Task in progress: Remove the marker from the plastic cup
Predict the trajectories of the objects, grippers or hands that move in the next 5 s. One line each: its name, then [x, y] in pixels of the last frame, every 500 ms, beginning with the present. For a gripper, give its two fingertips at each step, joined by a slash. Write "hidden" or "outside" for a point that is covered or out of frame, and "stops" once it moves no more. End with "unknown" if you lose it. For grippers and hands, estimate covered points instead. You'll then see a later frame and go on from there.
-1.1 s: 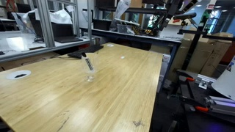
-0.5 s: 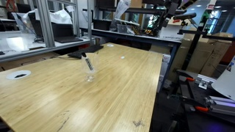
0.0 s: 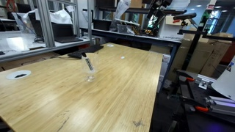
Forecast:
gripper: [148, 17]/[156, 17] [144, 16]/[153, 15] [135, 20]/[147, 22] [108, 22]/[119, 27] [91, 27]/[103, 32] [89, 36]/[99, 42] [88, 39]/[98, 44] [87, 44]/[95, 49] [86, 50]/[90, 53] [86, 54]/[89, 56] [82, 58]/[84, 59]

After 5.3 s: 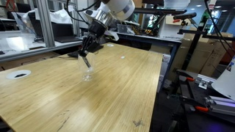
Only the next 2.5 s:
white marker with black cap: [86, 60] [83, 49] [96, 44] [106, 51] [108, 63] [109, 70]
gripper: [82, 56]/[83, 58] [80, 46]/[81, 47] [90, 31]/[91, 32] [114, 51]/[115, 52] [111, 61]/[112, 62] [105, 60]/[107, 63]

